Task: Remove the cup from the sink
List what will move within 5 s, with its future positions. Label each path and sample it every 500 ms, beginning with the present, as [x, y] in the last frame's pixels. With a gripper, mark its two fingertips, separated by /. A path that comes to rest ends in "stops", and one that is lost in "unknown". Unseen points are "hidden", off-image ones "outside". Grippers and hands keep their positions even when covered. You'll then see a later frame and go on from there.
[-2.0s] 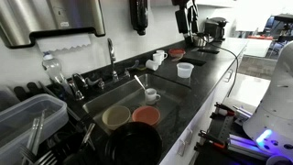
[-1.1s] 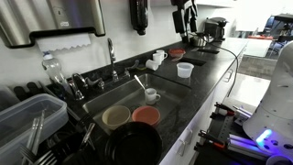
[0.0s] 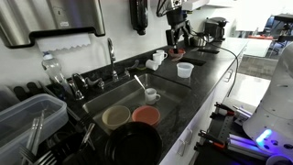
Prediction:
gripper: [186, 45]/[176, 53] [185, 46]/[175, 53] [172, 63]/[162, 68] [168, 70]/[160, 75] [168, 70]/[159, 75] [165, 72]/[156, 77] [160, 78]/[152, 84] [159, 79]/[152, 85] [160, 80]/[153, 87] [161, 89]/[154, 96] [159, 92]/[153, 99]

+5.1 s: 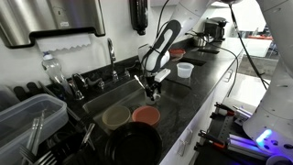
white mug: [152, 96] [150, 96] [149, 95] [149, 94] [146, 88] [152, 81] [162, 75] [172, 68] [173, 69] [172, 72] [177, 72]
metal spoon: [143, 86] [142, 86] [142, 85] [141, 84] [139, 78] hidden hidden hidden hidden hidden hidden
gripper: [159, 93]/[153, 100] [158, 95]/[154, 100] [157, 97]/[156, 98] [156, 97]/[155, 98] [153, 90]/[152, 91] [157, 83]/[156, 84] [166, 72]/[165, 72] [179, 71]/[177, 71] [178, 72]/[176, 73] [176, 75]/[175, 76] [181, 77]/[179, 77]

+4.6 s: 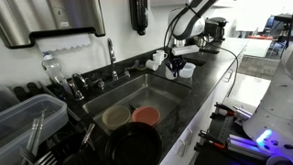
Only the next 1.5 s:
white mug: [172, 72] [179, 72] [180, 72] [182, 72]
gripper: [177, 76]/[175, 76] [182, 76]/[181, 77] [185, 75]/[182, 75] [188, 73]/[178, 73]

